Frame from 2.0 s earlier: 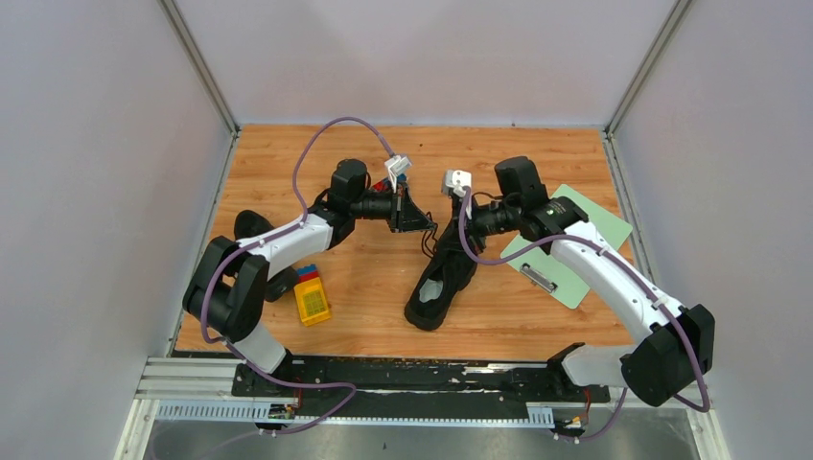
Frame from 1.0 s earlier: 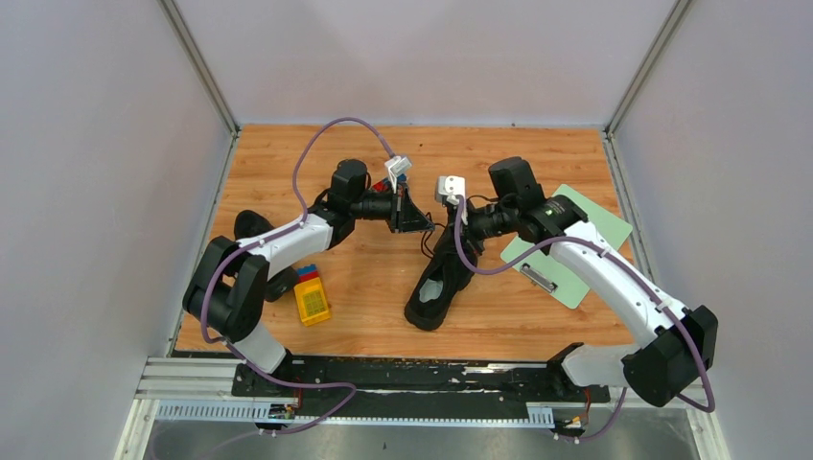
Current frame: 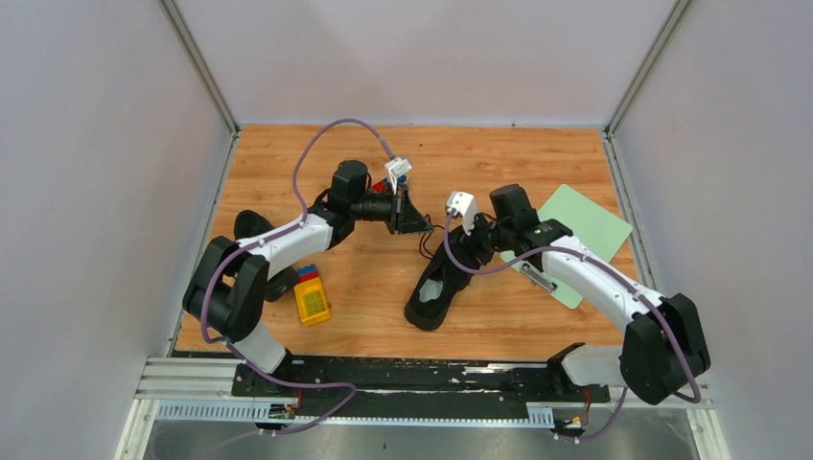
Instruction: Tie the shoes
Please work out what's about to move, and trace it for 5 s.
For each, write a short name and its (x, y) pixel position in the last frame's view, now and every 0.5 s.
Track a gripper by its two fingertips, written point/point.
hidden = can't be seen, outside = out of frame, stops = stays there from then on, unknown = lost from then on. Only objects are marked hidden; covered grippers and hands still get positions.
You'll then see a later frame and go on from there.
robot's right gripper: (452, 262)/(459, 247) (454, 246)/(454, 245) (437, 243)/(437, 242) (419, 253)/(419, 252) (419, 254)/(419, 253) (423, 263)/(423, 262) (426, 273)/(426, 272) (435, 277)/(434, 276) (453, 287)/(447, 268) (466, 270)/(462, 252) (454, 271)/(448, 254)

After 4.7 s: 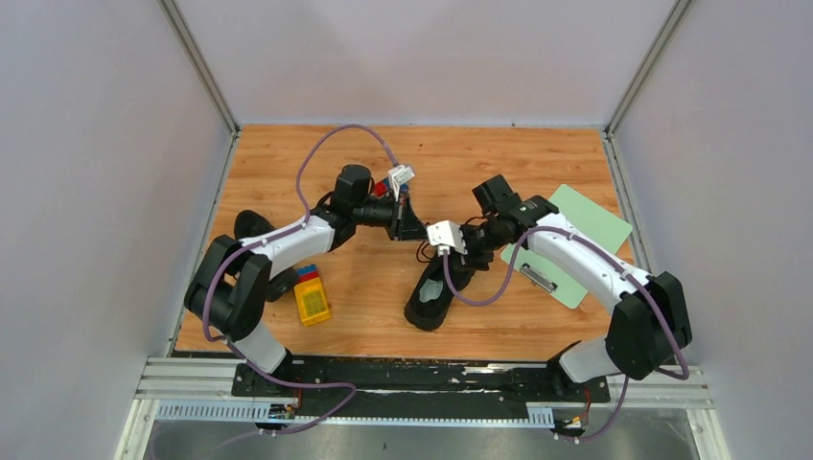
robot's left gripper: (433, 236)/(433, 236) (426, 247)/(426, 247) (422, 250)/(422, 250) (422, 252)/(422, 252) (422, 252)/(422, 252) (422, 252)/(422, 252) (422, 252)/(422, 252) (420, 249)/(423, 252) (408, 241)/(424, 240) (400, 227)/(414, 234) (415, 227)/(414, 241)
robot's right gripper: (458, 270)/(453, 253) (452, 273)/(447, 256) (446, 237)/(446, 220) (432, 229)/(444, 226) (434, 236)/(446, 236) (433, 239)/(443, 240) (435, 243)/(435, 243) (481, 219)/(481, 219) (504, 236)/(505, 236) stops

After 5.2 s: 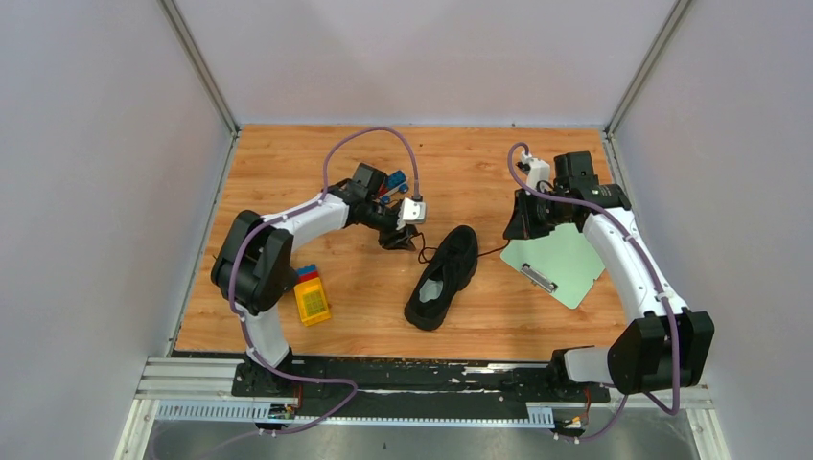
robot's left gripper: (418, 236)/(416, 249) (409, 238)/(409, 238) (381, 239)/(381, 239) (360, 244)/(360, 244) (393, 267)/(393, 267) (400, 282)/(400, 282) (387, 264)/(387, 264) (386, 257)/(386, 257) (385, 261)/(385, 261) (364, 252)/(364, 252) (342, 250)/(342, 250)
robot's right gripper: (505, 236)/(506, 236) (516, 236)/(516, 236) (578, 253)/(579, 253) (586, 290)/(587, 290) (552, 265)/(565, 259) (482, 281)/(490, 274) (448, 242)/(456, 233) (482, 284)/(484, 264) (460, 283)/(458, 269) (480, 256)/(480, 255) (491, 276)/(491, 276)

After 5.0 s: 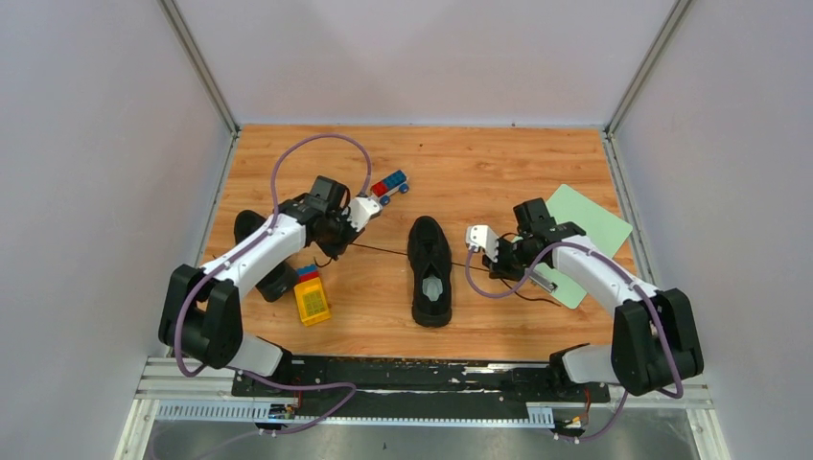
robot's left gripper: (342, 251)/(342, 251) (367, 259)/(373, 265) (327, 211)/(355, 229) (305, 250)/(334, 258) (293, 257)/(321, 261) (296, 254)/(320, 259) (296, 251)/(318, 255) (279, 201)/(305, 213) (373, 227)/(382, 244) (393, 216)/(401, 233) (406, 214)/(406, 214)
robot's right gripper: (491, 276)/(491, 276) (469, 247)/(485, 216) (434, 202)/(449, 164) (400, 268)/(396, 232) (403, 304)/(394, 287) (400, 311)/(394, 300) (390, 311)/(390, 310) (381, 257)/(380, 256) (407, 215)/(407, 214) stops

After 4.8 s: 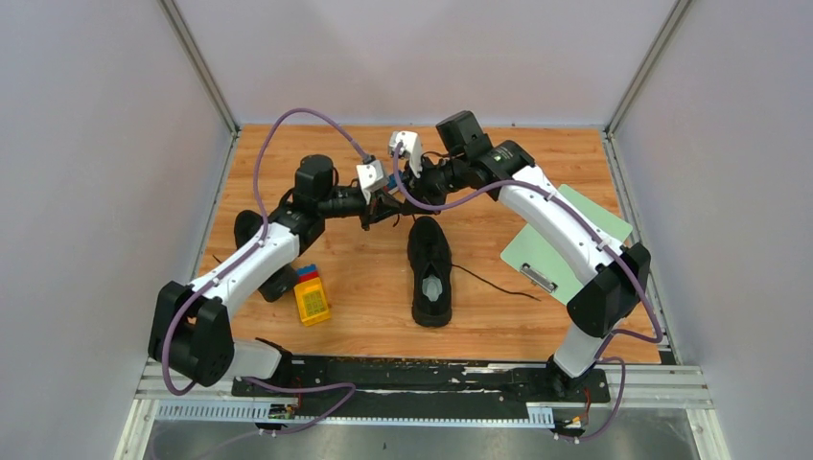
robot's left gripper: (407, 210)/(407, 210) (403, 235)/(403, 235) (406, 233)/(406, 233) (407, 233)/(407, 233) (405, 234)/(405, 234) (417, 252)/(417, 252) (419, 251)/(421, 254) (414, 237)/(419, 245) (425, 233)/(425, 233) (416, 239)/(416, 239) (416, 240)/(416, 240)
robot's right gripper: (404, 212)/(404, 211) (416, 221)/(420, 209) (417, 236)/(422, 222) (414, 235)/(416, 229) (417, 234)/(417, 233) (420, 226)/(420, 225) (425, 222)/(425, 221) (427, 221)/(427, 220) (425, 224)/(427, 220) (422, 242)/(426, 233) (417, 237)/(418, 236)

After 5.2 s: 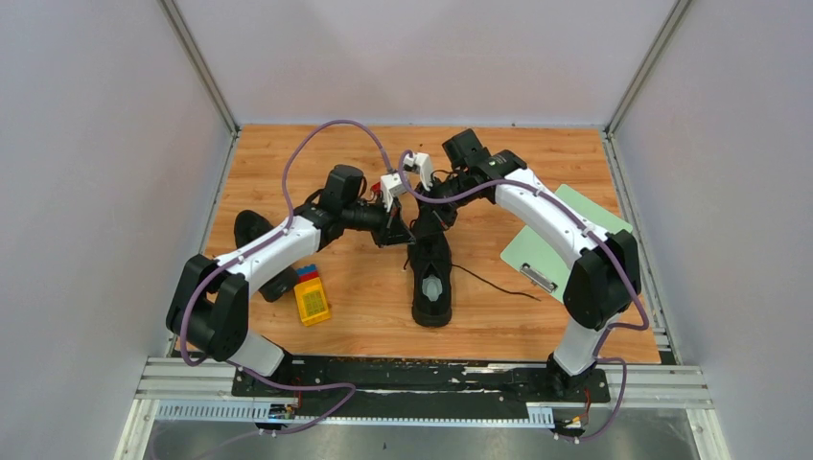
robot's left gripper: (415, 240)/(415, 240) (413, 247)/(413, 247) (421, 251)/(423, 253) (427, 239)/(430, 242) (427, 240)/(431, 243) (406, 233)/(417, 238) (417, 222)/(429, 232) (433, 227)/(439, 233) (428, 233)/(433, 236) (430, 239)/(433, 242) (428, 242)/(431, 245)
robot's right gripper: (417, 235)/(418, 234) (423, 227)/(423, 227) (427, 226)/(427, 225) (432, 219)/(433, 218) (433, 217)/(433, 216) (432, 216)/(433, 216) (430, 215)/(431, 215) (434, 212)/(435, 212) stops

